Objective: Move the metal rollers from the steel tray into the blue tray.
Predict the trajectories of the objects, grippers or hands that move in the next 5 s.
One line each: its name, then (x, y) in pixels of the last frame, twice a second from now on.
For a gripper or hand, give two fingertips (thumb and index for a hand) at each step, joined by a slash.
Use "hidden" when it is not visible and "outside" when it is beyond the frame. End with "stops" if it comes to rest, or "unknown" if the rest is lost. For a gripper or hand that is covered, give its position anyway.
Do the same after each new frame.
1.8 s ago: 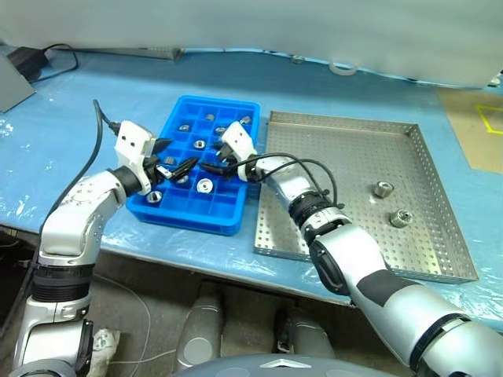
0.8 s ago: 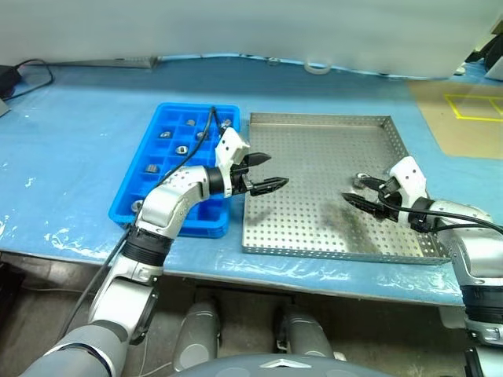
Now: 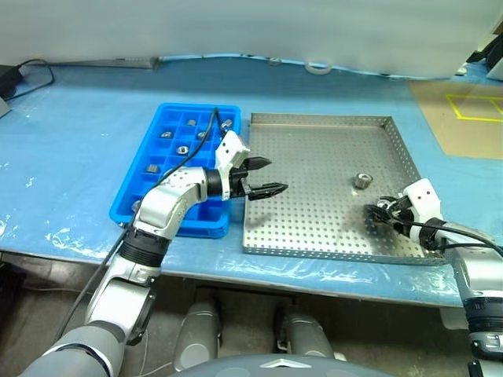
metal roller: (385, 206) (316, 167) (229, 159) (231, 177) (238, 186) (231, 188) (223, 188) (221, 189) (219, 189) hidden hidden
metal roller: (362, 181) hidden (388, 191) (390, 192) hidden (373, 185) (372, 183) (364, 183) (319, 153) (258, 176) (219, 182)
metal roller: hidden (191, 188) (212, 182) (214, 181) (220, 179) (211, 180) (203, 182) (202, 183) (200, 182) (218, 178) hidden
left gripper: (272, 162)/(288, 186) (240, 130)/(260, 152) (176, 128)/(202, 143) (175, 127)/(202, 142) (184, 127)/(209, 143) (215, 126)/(237, 142) (235, 127)/(255, 145) (235, 133)/(254, 152) (229, 141)/(245, 162) (174, 143)/(197, 162) (148, 139)/(175, 157)
right gripper: (380, 199)/(364, 207) (310, 158)/(299, 170) (222, 152)/(213, 165) (224, 165)/(215, 182) (254, 163)/(242, 184) (335, 156)/(314, 173) (379, 168)/(356, 179) (370, 177)/(354, 187) (320, 147)/(306, 159) (259, 169)/(248, 186) (221, 174)/(210, 193)

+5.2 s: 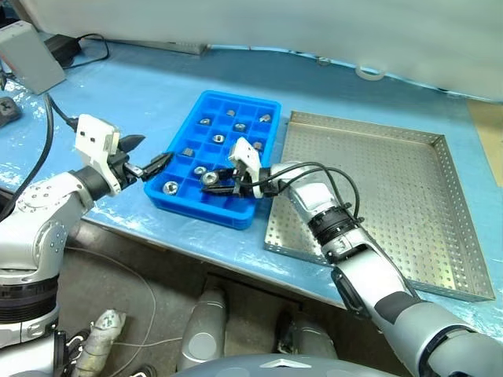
metal roller: hidden (241, 185) (239, 185) (238, 185) (236, 185) (231, 185) (229, 185) (224, 187) hidden hidden hidden
metal roller: (210, 180) (222, 141) (206, 144) (191, 146) (189, 151) (227, 150) (256, 164) (220, 167) (196, 188) (186, 196) (203, 200)
metal roller: hidden (222, 177) (221, 177) (219, 177) hidden (211, 178) (210, 179) (204, 180) (211, 177) hidden hidden
left gripper: (145, 137)/(173, 153) (134, 111)/(166, 126) (108, 85)/(142, 98) (82, 59)/(119, 70) (85, 61)/(123, 81) (161, 149)/(184, 173) (212, 171)/(230, 197) (164, 122)/(190, 143) (133, 117)/(163, 134) (137, 115)/(167, 132) (157, 114)/(185, 133)
right gripper: (212, 172)/(200, 190) (225, 135)/(211, 149) (209, 137)/(195, 152) (193, 139)/(179, 155) (191, 144)/(178, 161) (228, 144)/(216, 159) (257, 156)/(244, 174) (222, 160)/(208, 177) (199, 181)/(185, 198) (187, 186)/(173, 205) (209, 172)/(198, 193)

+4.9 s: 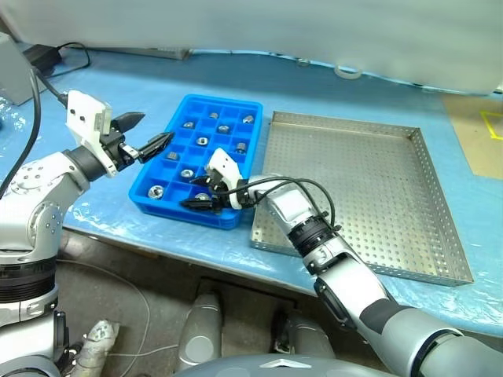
metal roller: hidden (234, 185) (219, 187) (221, 187) (221, 187) (221, 187) (219, 187) (216, 188) stops
metal roller: (202, 200) (207, 201) (192, 205) (193, 205) (193, 205) (193, 205) (191, 206) (189, 207) stops
metal roller: hidden (215, 177) hidden hidden hidden hidden hidden (402, 177) (396, 173) hidden hidden
left gripper: (145, 114)/(174, 133) (202, 116)/(226, 135) (248, 117)/(273, 136) (248, 117)/(273, 136) (244, 110)/(269, 127) (245, 103)/(271, 119) (250, 102)/(276, 118) (255, 102)/(281, 117) (262, 107)/(287, 122) (263, 112)/(287, 128) (264, 113)/(288, 130)
right gripper: (189, 181)/(179, 203) (288, 134)/(272, 151) (300, 136)/(281, 150) (299, 137)/(279, 150) (323, 135)/(303, 142) (355, 127)/(340, 131) (382, 136)/(369, 145) (409, 145)/(398, 159) (408, 144)/(398, 153) (399, 154)/(387, 163) (391, 149)/(377, 156)
human hand: outside (102, 155)/(116, 154) (193, 187)/(204, 180) (189, 139)/(203, 133) outside outside outside outside outside outside outside

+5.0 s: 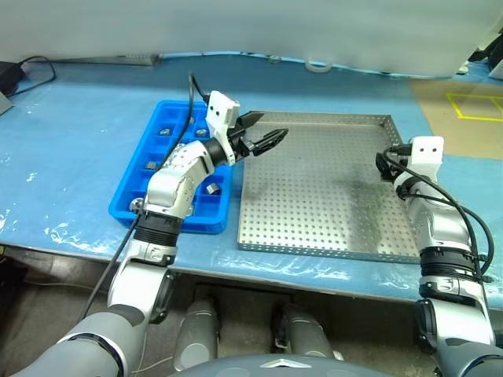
metal roller: (213, 189) (213, 189) (217, 189) (216, 190) (215, 190) (212, 191) (216, 189) (230, 186) (237, 184) stops
metal roller: (186, 209) (186, 209) (190, 209) (189, 210) (189, 210) (185, 211) (188, 209) (202, 204) (208, 200) stops
metal roller: hidden hidden (395, 178) (393, 178) (390, 175) (356, 145) (284, 131) (227, 141) (213, 150) (219, 146) hidden
left gripper: (264, 113)/(288, 130) (264, 114)/(288, 130) (266, 114)/(290, 130) (264, 115)/(289, 131) (266, 116)/(290, 133) (265, 117)/(288, 135) (214, 103)/(239, 124) (169, 111)/(199, 130) (168, 123)/(198, 141) (184, 127)/(212, 144) (202, 124)/(229, 142)
right gripper: (391, 149)/(377, 156) (388, 156)/(375, 163) (399, 170)/(379, 171) (398, 172)/(379, 173) (393, 166)/(381, 175) (366, 145)/(345, 150) (294, 132)/(275, 141) (236, 141)/(223, 153) (221, 150)/(210, 162) (231, 144)/(218, 156) (264, 137)/(249, 147)

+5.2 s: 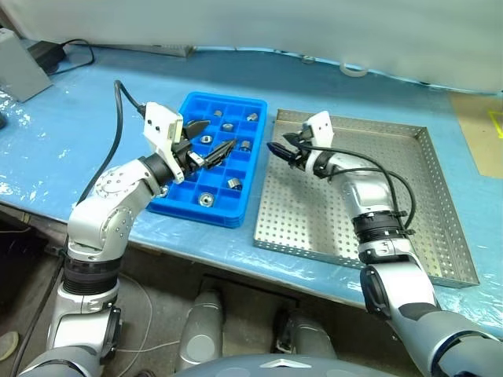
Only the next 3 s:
left gripper: (211, 122)/(236, 140) (228, 127)/(251, 145) (233, 130)/(256, 146) (235, 132)/(258, 149) (238, 131)/(262, 147) (240, 133)/(265, 149) (240, 133)/(266, 150)
right gripper: (282, 135)/(266, 144) (310, 133)/(292, 139) (310, 134)/(292, 141) (309, 138)/(291, 145) (311, 136)/(293, 142) (313, 138)/(295, 144) (314, 139)/(296, 145)

